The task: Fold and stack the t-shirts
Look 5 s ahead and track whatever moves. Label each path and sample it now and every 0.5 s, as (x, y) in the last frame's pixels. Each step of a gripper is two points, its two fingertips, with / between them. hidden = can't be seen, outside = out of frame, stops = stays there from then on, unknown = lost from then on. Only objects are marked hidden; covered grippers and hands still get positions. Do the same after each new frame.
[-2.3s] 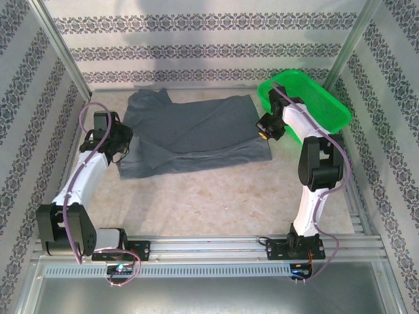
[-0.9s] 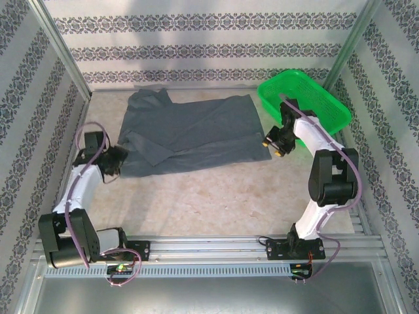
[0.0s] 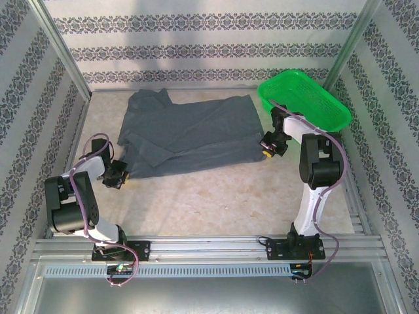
dark grey t-shirt: (190, 134) (192, 143) (194, 153) (195, 163) (196, 168) (196, 168) (196, 168) (196, 168) (196, 168) (187, 172) (179, 176)
robot's left gripper: (126, 178)/(126, 178) (118, 187)/(118, 187) (119, 209)/(119, 208) (127, 197)/(131, 187) (153, 202)/(157, 192) (158, 190)/(158, 190) (170, 170)/(170, 170) (175, 167)/(180, 164) (142, 176)/(148, 170) (118, 192)/(121, 185) (116, 145)/(120, 138)
robot's right gripper: (267, 154)/(267, 154) (272, 180)/(272, 180) (279, 203)/(279, 204) (259, 174)/(268, 180) (222, 170)/(230, 174) (221, 169)/(228, 173) (224, 166)/(231, 169) (226, 166)/(233, 170) (248, 186)/(253, 190) (232, 193)/(238, 197) (230, 151)/(238, 156)

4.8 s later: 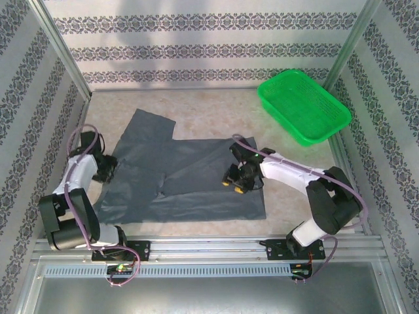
dark grey t-shirt: (179, 176) (179, 176) (179, 176) (179, 176) (179, 176) (179, 176) (179, 176) (179, 176) (180, 179) (180, 186) (181, 192)
robot's left gripper: (110, 178)/(114, 169) (126, 127)/(130, 122) (126, 116)/(133, 109) (136, 116)/(144, 110) (141, 119)/(141, 119) (140, 118)/(140, 118) (136, 119)/(136, 118) (129, 114)/(129, 113) (113, 137)/(113, 137) (101, 168)/(102, 168) (104, 191)/(104, 191)
robot's right gripper: (227, 184)/(236, 190) (236, 132)/(243, 136) (239, 136)/(246, 141) (239, 136)/(246, 141) (246, 136)/(254, 141) (253, 136)/(259, 140) (251, 137)/(256, 140) (252, 137)/(253, 137) (256, 138)/(256, 138) (259, 163)/(259, 163) (261, 172)/(261, 172)

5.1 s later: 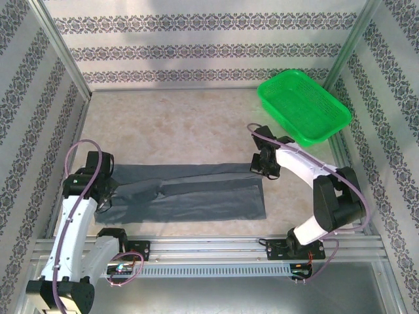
dark grey t-shirt: (181, 193) (181, 194) (181, 194) (182, 194) (184, 193) (196, 184) (201, 181) (201, 181) (199, 175) (193, 161) (193, 160)
robot's left gripper: (104, 193)/(104, 193) (104, 205)/(104, 205) (106, 208)/(106, 208) (112, 205)/(112, 205) (119, 202)/(119, 202) (134, 197)/(134, 197) (142, 204)/(142, 204) (135, 187)/(140, 180) (137, 176)/(141, 171) (134, 147)/(141, 140) (153, 155)/(160, 151)
robot's right gripper: (261, 172)/(261, 172) (261, 177)/(266, 179) (255, 183)/(256, 183) (255, 180)/(257, 181) (240, 178)/(243, 179) (249, 159)/(252, 161) (250, 148)/(255, 152) (232, 155)/(239, 159) (231, 157)/(237, 160) (222, 140)/(230, 145) (215, 140)/(224, 145)

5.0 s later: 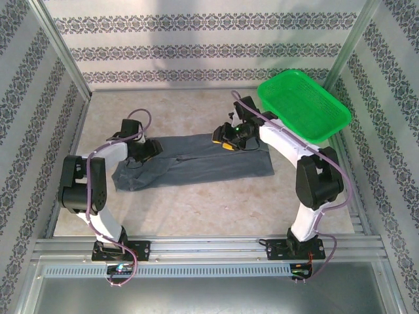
robot's left gripper: (153, 155)/(161, 151) (155, 160)/(163, 157) (153, 162)/(161, 160) (160, 162)/(161, 162) (170, 176)/(173, 174) (159, 164)/(165, 158) (146, 173)/(152, 169) (150, 197)/(155, 193) (126, 175)/(130, 169) (124, 169)/(130, 163) (126, 172)/(132, 167)
robot's right gripper: (215, 140)/(224, 145) (216, 142)/(224, 147) (215, 142)/(224, 147) (215, 141)/(224, 146) (215, 143)/(224, 148) (216, 146)/(224, 151) (216, 146)/(224, 151) (216, 146)/(224, 152) (199, 150)/(207, 154) (192, 148)/(199, 153) (192, 150)/(199, 154)

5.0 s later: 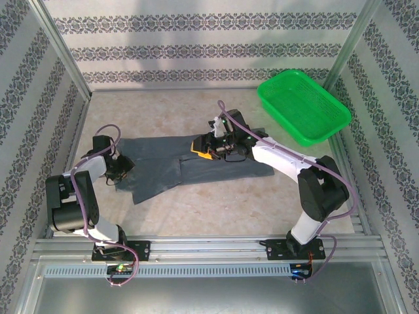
dark grey t-shirt: (192, 161) (192, 161) (192, 160) (193, 160) (193, 160) (193, 160) (199, 159) (214, 158) (212, 155) stops
robot's left gripper: (126, 172)/(132, 167) (130, 172)/(130, 172) (126, 165)/(126, 165) (124, 149)/(124, 149) (119, 155)/(126, 149) (138, 172)/(143, 166) (150, 177)/(153, 170) (165, 130)/(169, 124) (185, 115)/(190, 108) (180, 164)/(188, 157) (183, 216)/(192, 210)
robot's right gripper: (192, 150)/(199, 154) (191, 149)/(198, 153) (192, 148)/(199, 152) (194, 147)/(201, 151) (205, 147)/(211, 151) (239, 140)/(244, 143) (247, 152)/(252, 153) (240, 192)/(245, 193) (214, 185)/(223, 192) (244, 198)/(256, 205) (247, 209)/(250, 210)

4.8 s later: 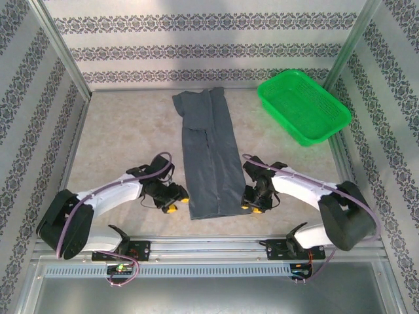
dark grey t-shirt: (212, 155) (211, 155) (209, 155) (206, 153) (205, 143) (204, 137) (204, 136) (204, 135) (203, 153) (204, 154) (205, 141)
robot's left gripper: (177, 208)/(187, 201) (189, 220)/(199, 213) (189, 213)/(190, 213) (182, 215)/(182, 215) (180, 167)/(180, 167) (176, 147)/(182, 138) (173, 179)/(178, 170) (184, 171)/(184, 170) (180, 183)/(180, 183) (174, 185)/(174, 185) (181, 120)/(181, 120)
robot's right gripper: (245, 207)/(254, 210) (243, 209)/(243, 209) (238, 212)/(238, 212) (235, 216)/(235, 216) (228, 166)/(228, 166) (220, 139)/(230, 145) (231, 166)/(241, 173) (228, 169)/(229, 170) (228, 184)/(229, 184) (228, 193)/(228, 193) (226, 125)/(227, 126)

